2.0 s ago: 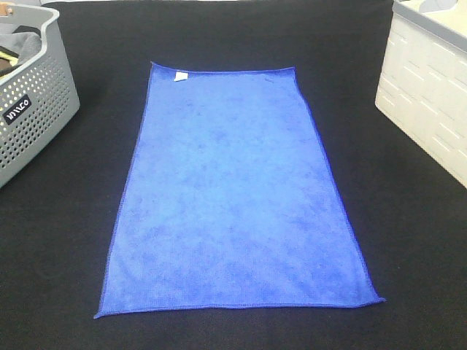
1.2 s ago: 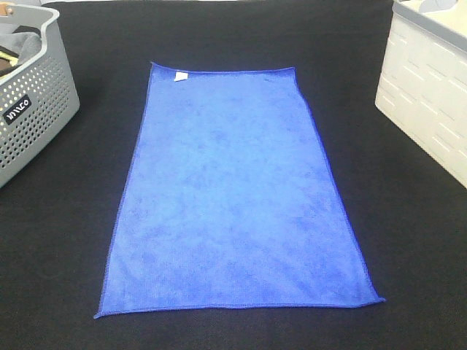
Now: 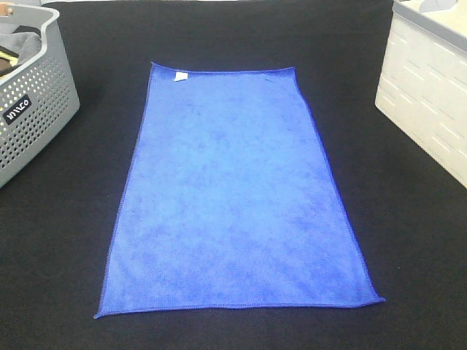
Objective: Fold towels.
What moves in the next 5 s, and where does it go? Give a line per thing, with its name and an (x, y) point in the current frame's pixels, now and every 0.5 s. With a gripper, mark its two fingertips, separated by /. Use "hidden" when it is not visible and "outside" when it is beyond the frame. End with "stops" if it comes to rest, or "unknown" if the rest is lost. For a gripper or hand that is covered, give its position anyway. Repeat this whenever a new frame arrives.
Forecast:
left gripper: outside outside outside outside outside outside outside outside (64, 217)/(21, 245) (108, 245)/(65, 273) (139, 259)/(96, 284)
right gripper: outside outside outside outside outside outside outside outside (412, 210)/(462, 229) (378, 223)/(431, 242) (348, 238)/(389, 259)

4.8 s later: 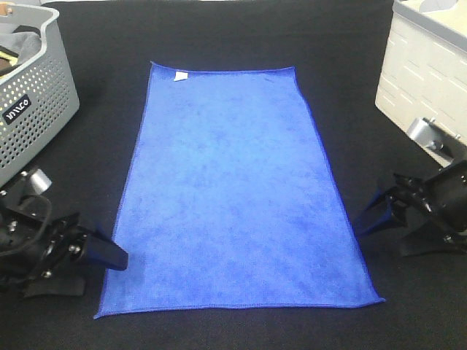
blue towel: (232, 199) (233, 199) (232, 203) (230, 207) (227, 213) (220, 232) (219, 197) (222, 160) (223, 143) stops
left gripper: (127, 264)/(84, 290) (157, 252)/(114, 275) (145, 266)/(113, 282) (121, 286)/(104, 294) (98, 306)/(93, 307) (76, 323)/(71, 326) (94, 239)/(91, 241) (129, 152)/(126, 153) (152, 106)/(148, 108) (165, 87)/(161, 89) (176, 92)/(151, 97)
right gripper: (358, 230)/(400, 252) (333, 250)/(372, 268) (336, 261)/(364, 273) (346, 270)/(362, 276) (356, 281)/(361, 282) (369, 314)/(374, 316) (348, 219)/(352, 222) (325, 123)/(329, 125) (311, 94)/(315, 95) (301, 89)/(311, 93) (294, 96)/(321, 103)

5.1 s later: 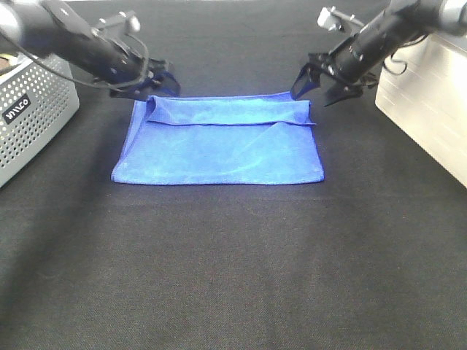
blue towel: (221, 141) (221, 141) (221, 141) (221, 141) (221, 141) (222, 141) (222, 150) (220, 178) (217, 198) (215, 172) (216, 167)
left gripper: (179, 93)/(146, 100) (148, 112)/(112, 124) (136, 133)/(98, 148) (139, 151)/(100, 166) (154, 161)/(123, 170) (148, 170)/(135, 172) (141, 183)/(137, 183) (118, 209)/(113, 209) (99, 230)/(94, 231) (111, 168)/(106, 168) (133, 153)/(128, 153)
right gripper: (293, 98)/(325, 105) (293, 107)/(326, 121) (305, 122)/(340, 134) (308, 140)/(343, 150) (297, 156)/(325, 164) (300, 163)/(312, 164) (304, 170)/(308, 169) (323, 196)/(327, 195) (334, 222)/(339, 221) (319, 160)/(324, 160) (309, 157)/(314, 157)

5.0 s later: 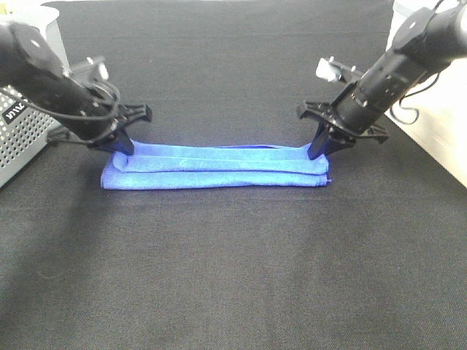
blue towel: (216, 167) (216, 168) (216, 168) (204, 165) (187, 160) (170, 156) (208, 155) (224, 161) stops
left gripper: (133, 153)/(128, 153) (151, 159)/(112, 168) (134, 161)/(90, 175) (117, 152)/(83, 163) (102, 138)/(82, 144) (87, 125)/(80, 125) (191, 111)/(184, 111) (252, 132)/(239, 136) (273, 109)/(232, 129) (181, 58)/(134, 73) (136, 54)/(87, 63)
right gripper: (309, 157)/(314, 157) (294, 159)/(328, 169) (294, 149)/(332, 161) (294, 145)/(333, 157) (294, 143)/(333, 155) (294, 142)/(333, 153) (294, 149)/(333, 161) (294, 149)/(333, 161) (291, 130)/(330, 144) (248, 99)/(284, 121) (215, 121)/(245, 150)

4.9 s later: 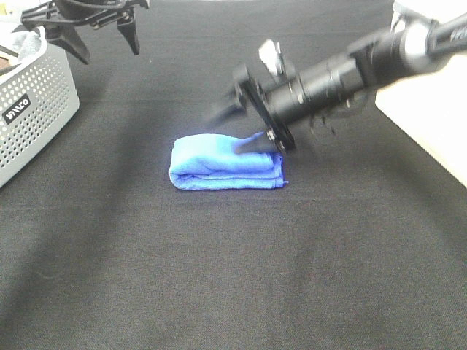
right gripper: (206, 120)/(236, 150) (239, 124)/(271, 148) (280, 117)/(318, 134) (331, 87)/(381, 97) outside outside outside outside outside outside outside

